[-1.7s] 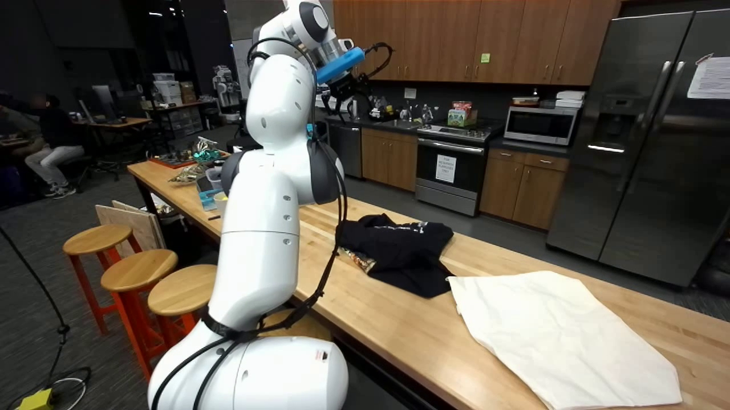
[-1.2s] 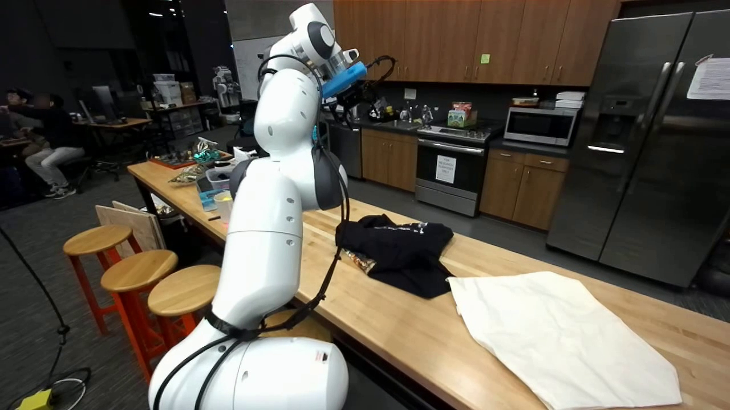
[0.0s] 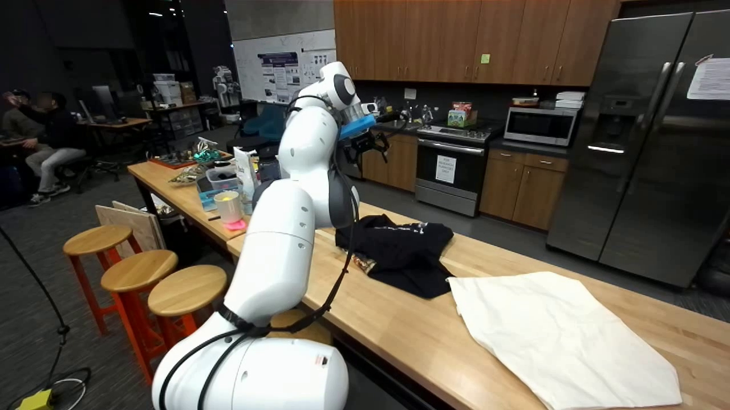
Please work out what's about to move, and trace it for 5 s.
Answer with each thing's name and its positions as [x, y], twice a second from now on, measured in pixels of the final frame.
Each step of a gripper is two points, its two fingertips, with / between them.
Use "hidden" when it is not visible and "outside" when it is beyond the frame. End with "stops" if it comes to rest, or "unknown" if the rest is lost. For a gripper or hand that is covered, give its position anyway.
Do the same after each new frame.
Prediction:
gripper: [387, 163]/[364, 172] [385, 175]/[361, 181] [361, 183]/[336, 183] [346, 188]/[322, 182] [345, 195]/[320, 187] [334, 189]/[308, 181] [336, 187]/[310, 179] [353, 202]/[328, 193] [360, 206]/[334, 200] [374, 197]/[349, 201] [395, 196]/[371, 204]

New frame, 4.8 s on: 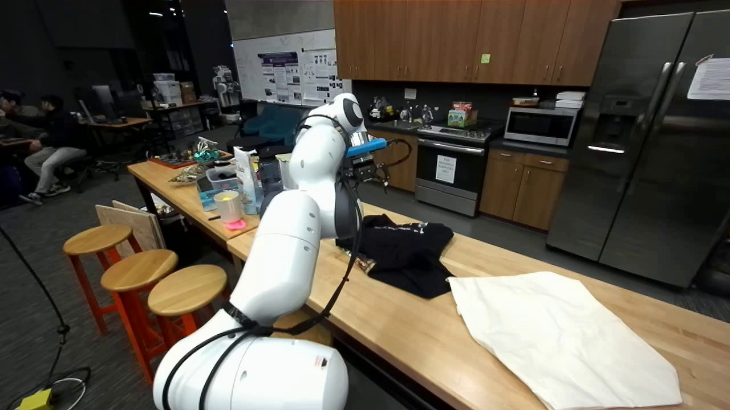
gripper: [386, 194]/[362, 201] [409, 204]/[385, 212] [425, 218]/[402, 227] [431, 229]/[409, 239] [417, 241]/[394, 244] [411, 245]/[388, 245] [395, 248]/[371, 245] [375, 236]/[351, 234] [367, 213]/[343, 213] [386, 197]/[364, 205] [398, 200]/[379, 213]

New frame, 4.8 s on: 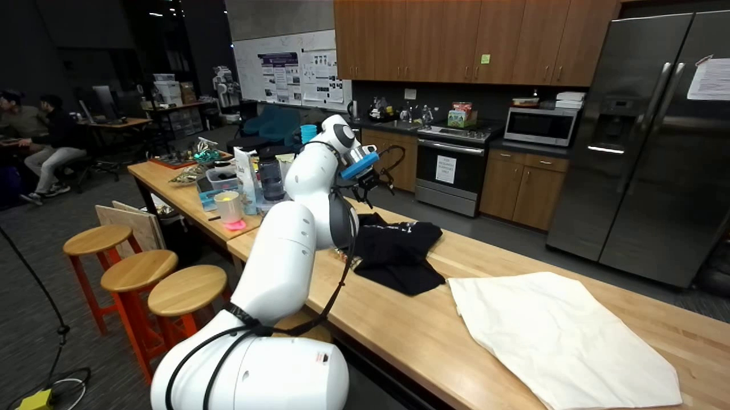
gripper: [394, 195]/[374, 207] [401, 214]/[382, 226] [396, 229]/[374, 236] [374, 239]/[350, 238] [348, 238]/[324, 232] [340, 227]/[316, 223] [331, 220]/[310, 219] [335, 215]/[319, 220] [345, 211]/[329, 219] [348, 216]/[330, 222] [347, 221]/[327, 224]

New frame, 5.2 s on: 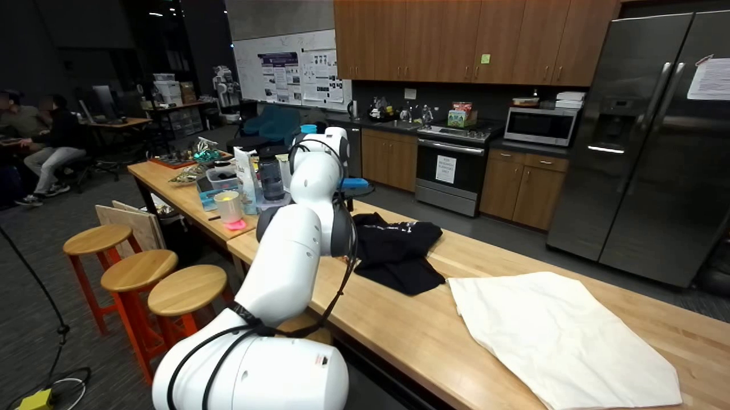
black printed shirt: [390, 249] [390, 249] [389, 249] [388, 249] [384, 244] [370, 228] [359, 215] [370, 220] [378, 226] [376, 233] [372, 239]
gripper: [345, 223]/[324, 225] [345, 231]/[325, 233] [345, 237]/[326, 239] [342, 239]/[334, 240] [336, 230]/[334, 230] [330, 191]/[328, 191] [364, 160]/[362, 162] [392, 178]/[390, 179] [381, 201]/[379, 202] [359, 220]/[356, 220] [353, 239]/[350, 239]

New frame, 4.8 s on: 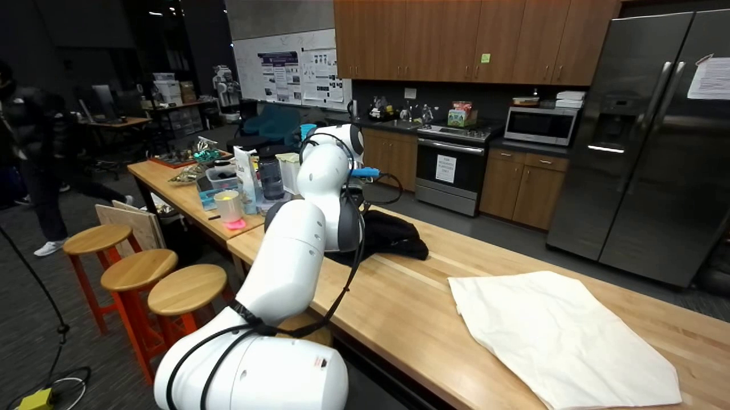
gripper: [354, 232]/[351, 232] [351, 244]/[348, 243] [351, 237]/[338, 236] [360, 211]/[335, 216] [380, 200]/[358, 210] [392, 210]/[371, 221] [377, 229]/[353, 234] [353, 237]/[328, 233] [339, 232]/[316, 223] [354, 218]/[329, 218] [383, 206]/[361, 217]

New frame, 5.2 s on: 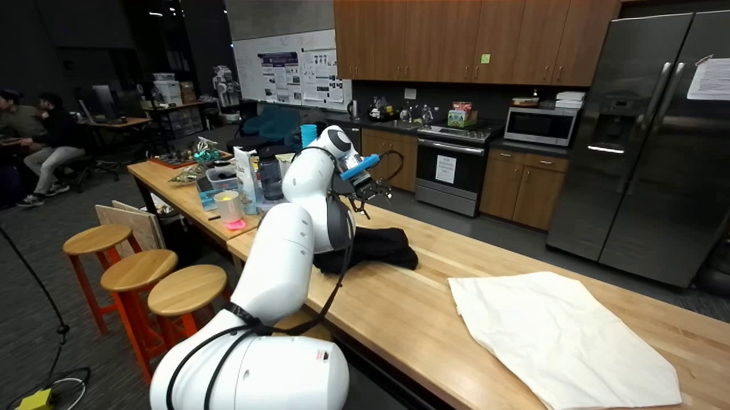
black printed shirt: [365, 248] [364, 249] [363, 249] [363, 249] [363, 249] [363, 249] [363, 249] [365, 248] [358, 240] [353, 234] [348, 229]
gripper: [393, 206]/[372, 219] [385, 226]/[362, 235] [364, 235]/[339, 236] [345, 235]/[321, 229] [339, 231]/[315, 224] [347, 234]/[322, 230] [355, 241]/[330, 241] [364, 249]/[340, 251] [356, 242]/[334, 243] [345, 226]/[326, 229] [339, 198]/[323, 204]

